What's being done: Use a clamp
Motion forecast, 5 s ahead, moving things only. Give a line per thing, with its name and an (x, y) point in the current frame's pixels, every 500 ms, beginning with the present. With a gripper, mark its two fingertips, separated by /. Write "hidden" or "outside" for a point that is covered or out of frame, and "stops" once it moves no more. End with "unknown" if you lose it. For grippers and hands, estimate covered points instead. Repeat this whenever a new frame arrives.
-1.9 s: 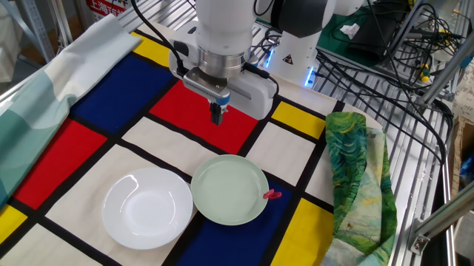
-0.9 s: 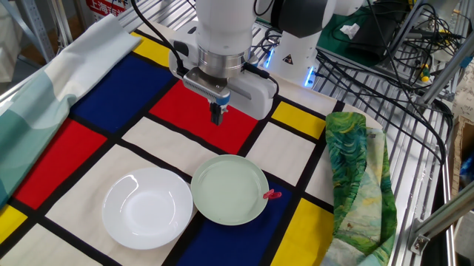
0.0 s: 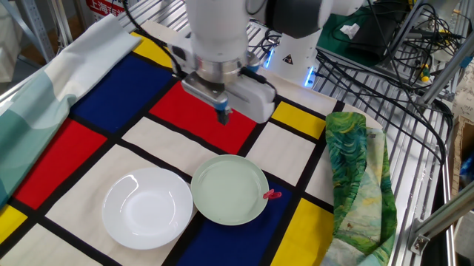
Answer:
gripper: (220, 121)/(220, 121) (239, 124)/(239, 124) (255, 127)/(255, 127) (256, 133)/(256, 133) (255, 134)/(255, 134) (256, 133)/(256, 133) (256, 133)/(256, 133) (265, 138)/(265, 138) (273, 153)/(273, 153) (273, 168)/(273, 168) (281, 181)/(281, 181)

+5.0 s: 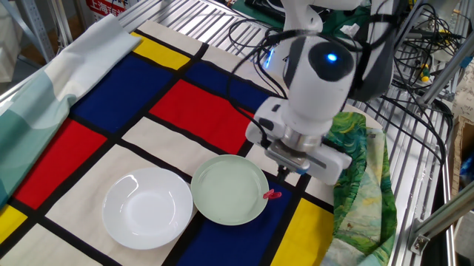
gripper: (280, 180)/(280, 180) (282, 184)/(282, 184) (280, 187)/(280, 187) (278, 186)/(278, 186) (279, 185)/(279, 185) (278, 187)/(278, 187) (283, 194)/(283, 194) (284, 195)/(284, 195) (284, 192)/(284, 192) (283, 192)/(283, 192) (280, 193)/(280, 193)

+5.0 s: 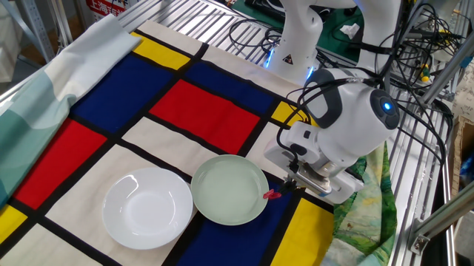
gripper: (280, 192)/(280, 192) (280, 192)/(280, 192) (280, 192)/(280, 192) (280, 192)/(280, 192) (280, 192)/(280, 192) (280, 192)/(280, 192) (266, 184)/(294, 202) (264, 189)/(291, 207) (262, 189)/(289, 207) stops

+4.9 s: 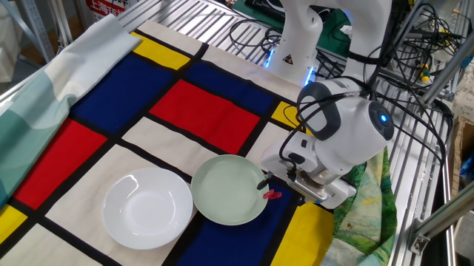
red clothespin: (273, 194) (273, 194) (272, 194) (271, 195) (270, 195) (271, 195) (272, 193) (273, 193) (271, 194) (263, 194) (243, 191)
gripper: (260, 190)/(287, 207) (260, 190)/(287, 207) (260, 191)/(286, 208) (260, 191)/(286, 208) (260, 191)/(286, 208) (272, 199)/(274, 200) (274, 196)/(276, 198) (274, 196)/(276, 197) (273, 197)/(275, 198) (263, 198)/(264, 199) (250, 197)/(252, 199)

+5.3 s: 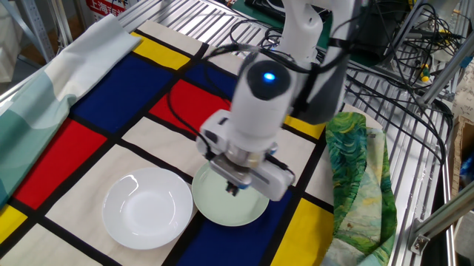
red clothespin: (232, 190) (223, 187) (212, 184) (210, 183) (210, 182) (210, 178) (192, 170) (175, 162) (158, 154) (134, 148) (122, 147)
gripper: (232, 192)/(234, 193) (215, 184)/(217, 186) (207, 182)/(209, 184) (206, 182)/(208, 183) (206, 182)/(208, 183) (202, 176)/(204, 177) (195, 172)/(197, 173) (176, 163)/(178, 164) (154, 154)/(156, 155) (131, 148)/(133, 148) (115, 147)/(117, 148)

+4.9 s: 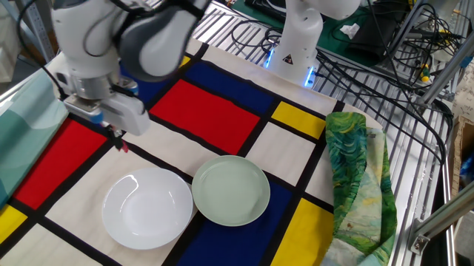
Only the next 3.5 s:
red clothespin: (122, 146) (121, 151) (121, 154) (122, 157) (122, 160) (123, 164) (123, 167) (124, 168)
gripper: (117, 146)/(119, 147) (116, 151)/(117, 151) (116, 152)/(118, 153) (116, 154)/(118, 155) (117, 159)/(119, 160) (119, 163)/(120, 164) (118, 165)/(119, 166) (118, 168)/(119, 169)

